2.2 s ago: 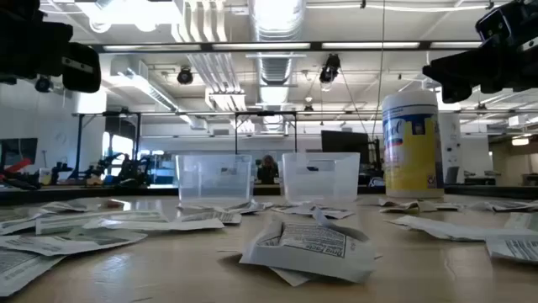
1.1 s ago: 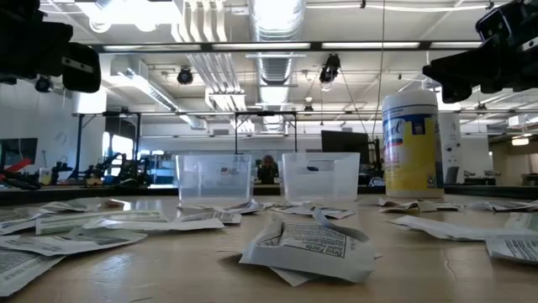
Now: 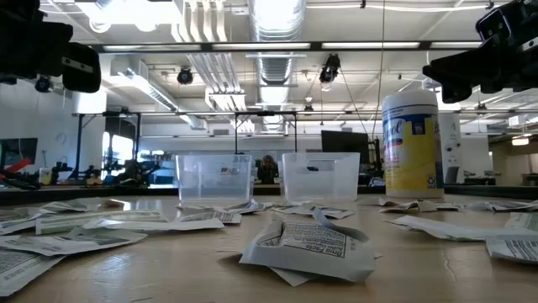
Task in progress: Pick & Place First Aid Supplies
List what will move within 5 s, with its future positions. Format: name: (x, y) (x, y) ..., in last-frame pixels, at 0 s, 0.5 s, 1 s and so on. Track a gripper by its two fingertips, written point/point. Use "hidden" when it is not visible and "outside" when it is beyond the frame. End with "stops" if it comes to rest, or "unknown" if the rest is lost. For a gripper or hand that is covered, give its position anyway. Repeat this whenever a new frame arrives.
robot's right gripper: (430, 68)/(423, 72) (430, 68)/(423, 72) (430, 68)/(423, 72) (430, 68)/(423, 72) (430, 68)/(423, 72) (430, 68)/(423, 72) (430, 68)/(423, 72) (430, 68)/(423, 72) (430, 68)/(423, 72) (430, 67)/(424, 72) (429, 46)/(423, 54)

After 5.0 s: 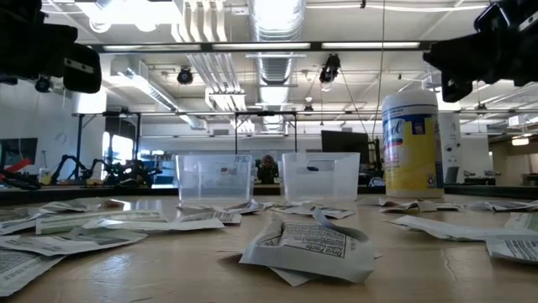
robot's left gripper: (72, 47)/(72, 47) (73, 47)/(73, 47) (91, 53)/(91, 53) (107, 50)/(107, 50) (108, 50)/(108, 50) (109, 52)/(109, 52) (109, 52)/(109, 52) (109, 52)/(109, 52) (110, 54)/(110, 54) (111, 59)/(111, 59) (111, 60)/(111, 60)
robot's right gripper: (429, 46)/(423, 54) (428, 21)/(423, 30) (415, 30)/(407, 50) (383, 15)/(379, 36) (357, 55)/(362, 79) (330, 114)/(340, 134) (305, 156)/(317, 175) (294, 169)/(307, 187) (294, 174)/(309, 190) (286, 195)/(302, 210) (297, 206)/(307, 215)

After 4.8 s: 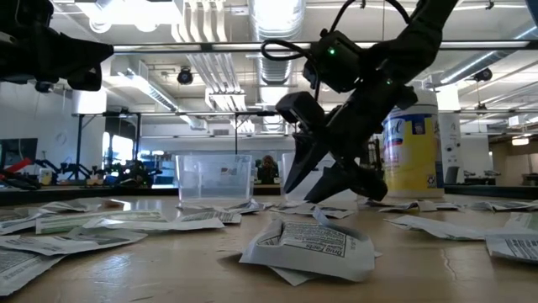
printed paper wrapper: (300, 207) (300, 208) (304, 207) (303, 194) (295, 180) (283, 168) (271, 157) (263, 149) (261, 147) (259, 144) (258, 143)
white bandage strip: (290, 205) (291, 206) (295, 205) (288, 184) (278, 168) (268, 154) (258, 140) (251, 130) (249, 128) (246, 124) (246, 124)
robot's left gripper: (111, 60)/(111, 60) (111, 60)/(111, 60) (111, 60)/(111, 60) (111, 61)/(111, 61) (119, 68)/(116, 65) (130, 99)/(124, 85) (146, 99)/(141, 86) (177, 100)/(177, 90) (202, 107)/(203, 96) (233, 111)/(237, 98) (235, 114)/(237, 99)
robot's right gripper: (291, 201)/(306, 214) (301, 210)/(307, 214) (305, 208)/(305, 208) (300, 180)/(300, 180) (289, 166)/(289, 166) (267, 139)/(267, 139) (265, 137)/(265, 137) (263, 134)/(263, 134) (261, 130)/(261, 130) stops

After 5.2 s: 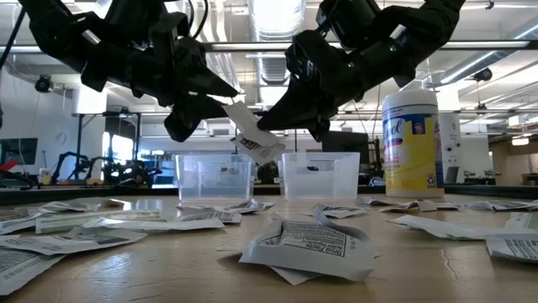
printed paper wrapper: (258, 143) (258, 143) (259, 147) (264, 179) (268, 204) stops
white bandage strip: (245, 124) (245, 123) (245, 124) (241, 114) (235, 110) (224, 128) (217, 143) (219, 152) (214, 182) (218, 193) (219, 195)
robot's left gripper: (234, 112)/(235, 96) (235, 106)/(235, 105) (235, 105)/(235, 105) (231, 106)/(231, 106) (217, 87)/(217, 87) (202, 113)/(202, 113) (212, 124)/(212, 124) (215, 130)/(215, 130) (213, 133)/(216, 130) (216, 105)/(219, 101) (216, 80)/(215, 73)
robot's right gripper: (259, 126)/(259, 126) (259, 126)/(259, 126) (260, 127)/(260, 128) (283, 129)/(286, 138) (324, 101)/(323, 113) (334, 108)/(331, 118) (334, 108)/(332, 119) (335, 111)/(334, 121) (335, 111)/(334, 121) (354, 113)/(351, 122) (402, 104)/(397, 112)

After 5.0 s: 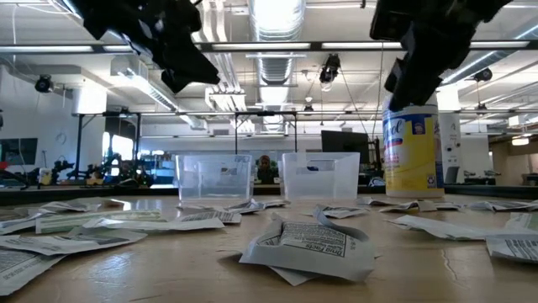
robot's left gripper: (216, 80)/(215, 73) (207, 73)/(203, 65) (202, 92)/(197, 85) stops
robot's right gripper: (402, 104)/(397, 112) (421, 124)/(416, 130) (415, 120)/(401, 125) (397, 72)/(384, 79) (361, 85)/(363, 104) (346, 116)/(354, 135) (333, 168)/(343, 181) (323, 198)/(333, 209) (323, 199)/(332, 211) (331, 204)/(337, 213) (332, 224)/(336, 228)

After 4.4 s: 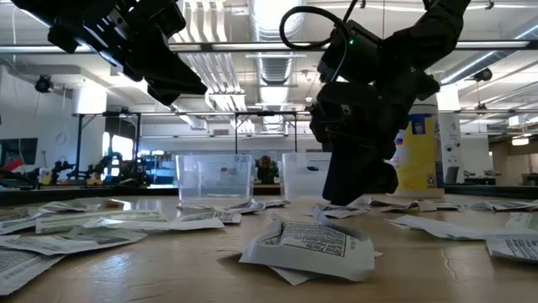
printed paper wrapper: (341, 210) (342, 210) (343, 209) (343, 207) (338, 188) (320, 132) (309, 105) (311, 120) (315, 153) (315, 169) (315, 181)
robot's left gripper: (203, 90)/(199, 83) (203, 90)/(199, 83) (201, 92)/(197, 86) (200, 94)/(196, 88) (196, 101)/(191, 94) stops
robot's right gripper: (330, 204)/(337, 213) (332, 221)/(336, 226) (334, 226)/(335, 227) (336, 207)/(336, 207) (329, 169)/(329, 169) (315, 116)/(315, 116) (311, 92)/(311, 92) (313, 102)/(313, 102) (310, 141)/(310, 141) (312, 151)/(312, 151) (314, 136)/(319, 137)

